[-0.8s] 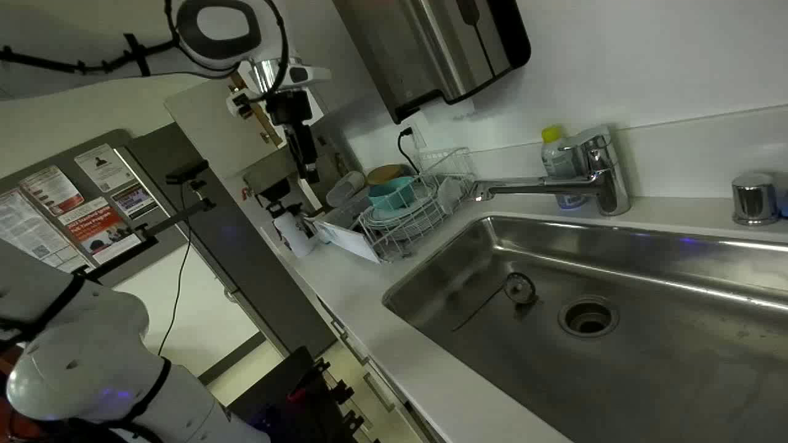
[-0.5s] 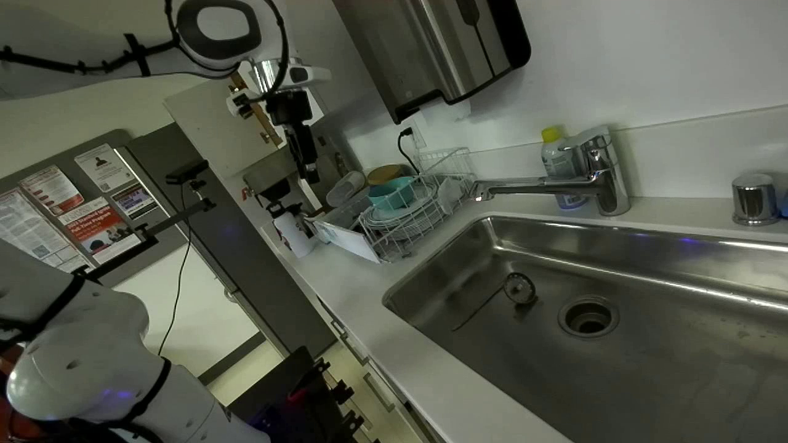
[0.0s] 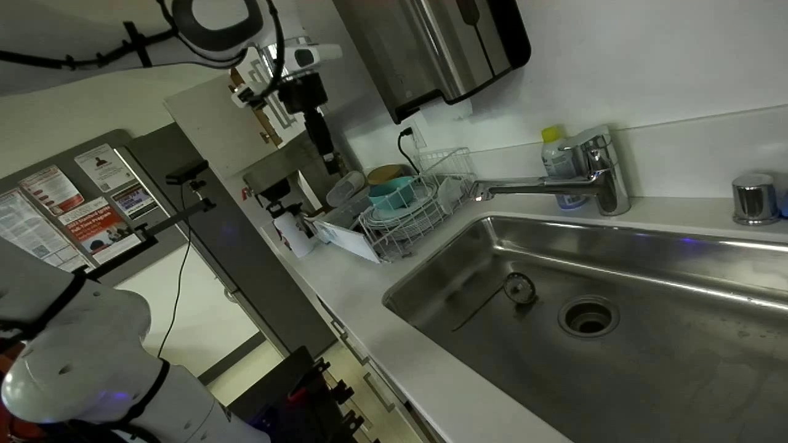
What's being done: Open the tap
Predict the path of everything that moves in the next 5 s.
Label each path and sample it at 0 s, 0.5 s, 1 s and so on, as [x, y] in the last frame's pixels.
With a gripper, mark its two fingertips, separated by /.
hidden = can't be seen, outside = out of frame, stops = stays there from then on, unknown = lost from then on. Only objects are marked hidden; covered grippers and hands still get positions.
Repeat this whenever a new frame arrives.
gripper: [336, 172]/[330, 165] [392, 177]/[389, 153] [457, 202]/[457, 164] [486, 230]/[492, 189] [487, 233]/[498, 189] [489, 228]/[509, 183] [514, 233]/[531, 189] [547, 221]/[551, 175] [560, 199]/[553, 153] [562, 198]/[554, 152] [553, 189]/[543, 145]

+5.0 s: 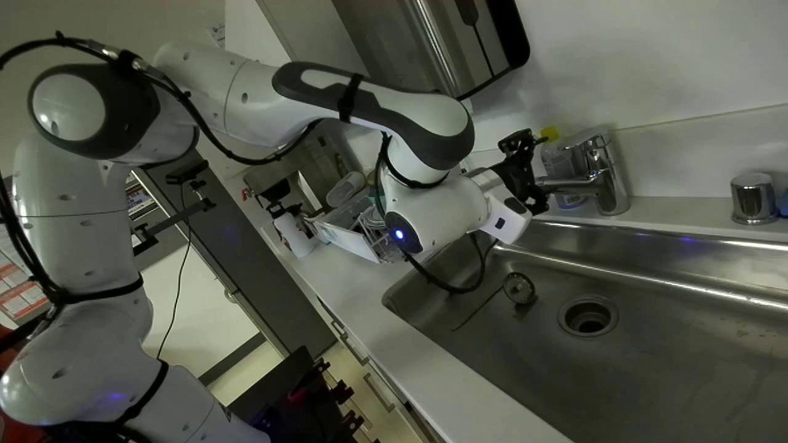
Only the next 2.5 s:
gripper: [553, 189]/[543, 145] [555, 170]/[542, 127] [570, 158]/[555, 114] [568, 164]/[553, 123] [573, 150]/[560, 118] [572, 146]/[568, 137]

